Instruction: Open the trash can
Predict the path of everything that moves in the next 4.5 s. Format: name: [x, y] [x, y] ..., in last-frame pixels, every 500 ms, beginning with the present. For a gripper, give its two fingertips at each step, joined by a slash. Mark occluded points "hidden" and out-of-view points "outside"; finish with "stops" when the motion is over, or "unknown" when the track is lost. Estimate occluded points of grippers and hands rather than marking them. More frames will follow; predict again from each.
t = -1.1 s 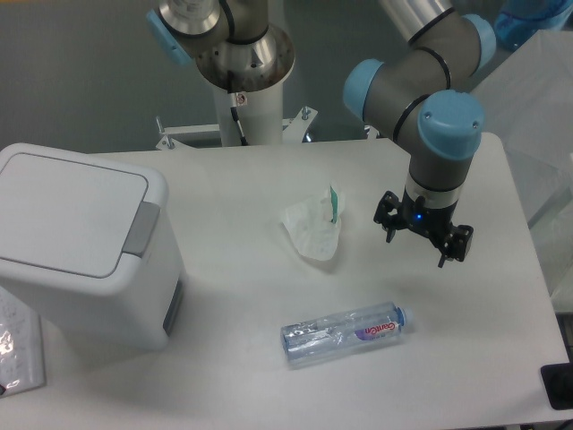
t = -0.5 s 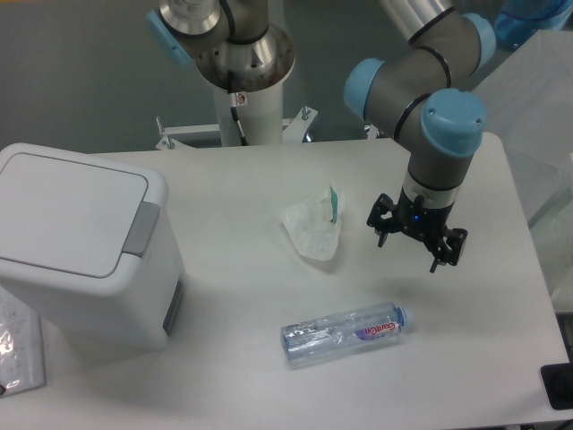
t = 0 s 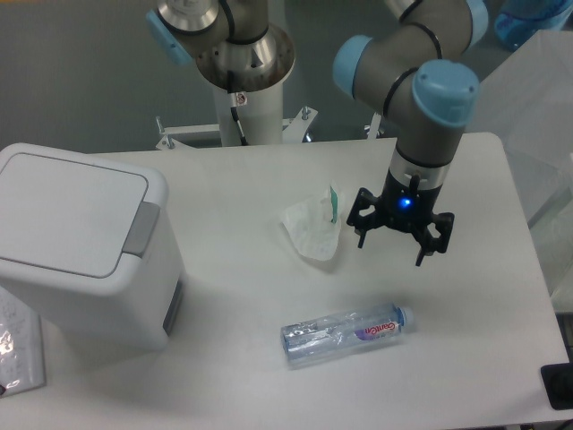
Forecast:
gripper: [418, 259]/[365, 242] [367, 269]/[309, 251] [294, 274]/[227, 256] [238, 245]/[171, 224] [211, 253]/[147, 231] [213, 258]/[150, 236] [214, 261]/[151, 239] [254, 274]/[187, 255] [394, 271]/[331, 260] [442, 266]/[384, 256]

